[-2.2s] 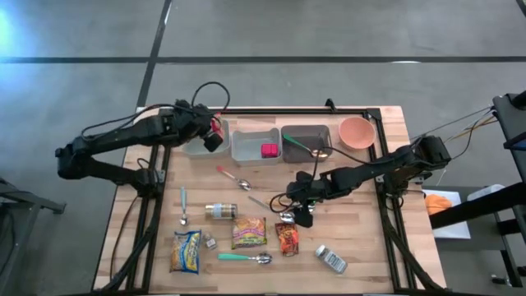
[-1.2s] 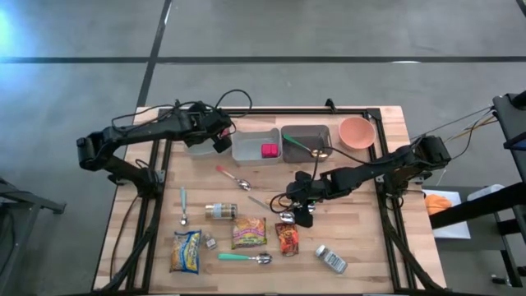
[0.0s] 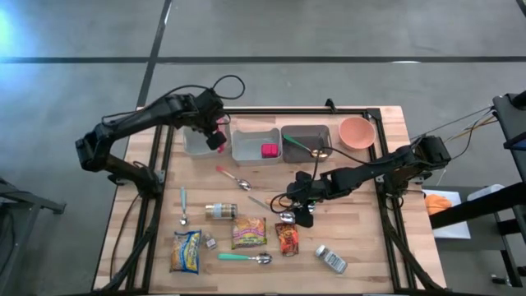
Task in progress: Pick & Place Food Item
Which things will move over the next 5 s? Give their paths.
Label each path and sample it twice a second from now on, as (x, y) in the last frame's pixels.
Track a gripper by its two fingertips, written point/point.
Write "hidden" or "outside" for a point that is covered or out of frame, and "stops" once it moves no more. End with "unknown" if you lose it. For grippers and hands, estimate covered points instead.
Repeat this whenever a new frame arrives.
robot's left gripper: (215, 127)/(215, 127) (217, 128)/(217, 128) (223, 124)/(223, 124) (225, 124)/(225, 124) (226, 124)/(228, 127) (224, 122)/(229, 128) (222, 121)/(228, 127) (214, 135)/(218, 143) (215, 173)/(216, 183) (188, 180)/(195, 186) (182, 188)/(191, 191)

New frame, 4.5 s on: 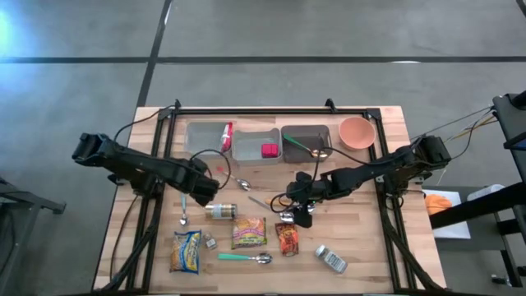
spoon with light blue handle: (183, 206) (183, 206) (183, 206) (183, 206) (183, 206) (183, 206) (184, 206) (186, 204) (189, 199) (197, 192) (219, 180)
robot's left gripper: (188, 180)/(195, 186) (182, 188)/(191, 191) (184, 186)/(192, 190) (185, 187)/(189, 195) (178, 187)/(184, 194) (180, 187)/(186, 193) (180, 194)/(187, 199) (184, 196)/(186, 198) (192, 189)/(193, 190) (202, 182)/(203, 183) (219, 171)/(220, 172)
robot's right gripper: (287, 212)/(288, 199) (287, 212)/(288, 199) (287, 212)/(288, 199) (287, 212)/(287, 199) (286, 213)/(286, 200) (286, 214)/(287, 200) (286, 214)/(286, 200) (286, 214)/(286, 200) (286, 214)/(286, 200) (284, 213)/(284, 200) (264, 205)/(264, 192)

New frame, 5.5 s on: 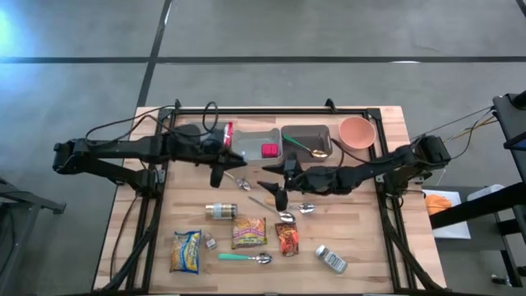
spoon with light blue handle: (241, 169) (249, 169) (251, 169) (254, 169) (256, 169) (260, 169) (288, 153) (305, 142) stops
robot's left gripper: (246, 161)/(246, 163) (254, 164)/(254, 166) (255, 165)/(255, 167) (257, 165)/(257, 166) (259, 165)/(259, 167) (260, 161)/(258, 172) (251, 155)/(251, 169) (246, 159)/(247, 172) stops
robot's right gripper: (257, 181)/(262, 168) (253, 175)/(257, 161) (253, 174)/(257, 159) (252, 175)/(255, 161) (254, 170)/(254, 168) (256, 168)/(256, 166) (280, 145)/(281, 144) (301, 126)/(302, 125) (305, 137)/(306, 136) (309, 143)/(310, 142) (306, 148)/(307, 147)

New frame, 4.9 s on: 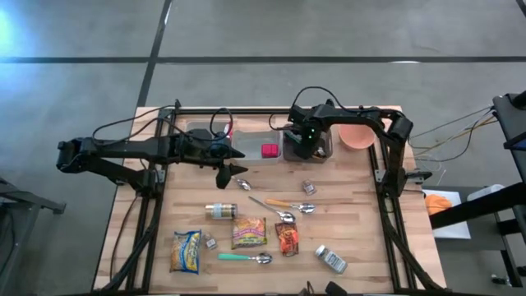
robot's right gripper: (306, 147)/(307, 146) (303, 146)/(304, 145) (302, 148)/(304, 146) (304, 147)/(305, 145) (312, 149)/(313, 146) (311, 141)/(313, 139) (310, 143)/(312, 140) (304, 151)/(306, 149) (297, 160)/(298, 157) (291, 177)/(293, 171) (286, 196)/(290, 177)

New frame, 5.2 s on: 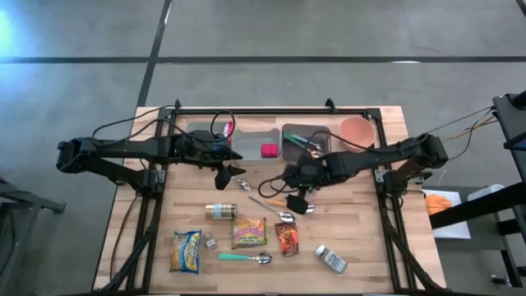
spoon with orange handle: (290, 205) (290, 205) (290, 205) (291, 204) (292, 201) (293, 198) (297, 169) (304, 148) stops
robot's right gripper: (286, 200)/(292, 180) (288, 206)/(291, 186) (291, 209)/(291, 190) (292, 207)/(291, 192) (292, 205)/(292, 201) (292, 200)/(292, 199) (296, 172)/(297, 171) (306, 147)/(306, 146) (309, 145)/(310, 145) (303, 148)/(303, 148) (302, 150)/(302, 149)

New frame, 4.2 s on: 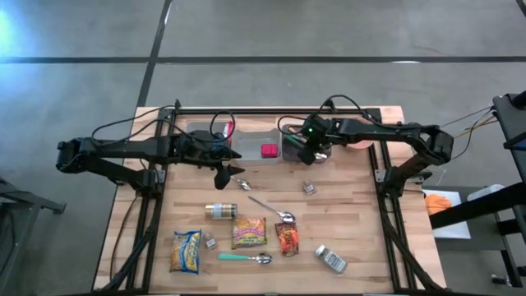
robot's right gripper: (306, 146)/(307, 145) (302, 149)/(302, 149) (301, 152)/(302, 150) (299, 156)/(304, 149) (298, 157)/(304, 148) (302, 153)/(308, 144) (310, 157)/(318, 148) (314, 182)/(323, 174) (306, 191)/(315, 183) (307, 193)/(316, 185) (307, 192)/(313, 186)

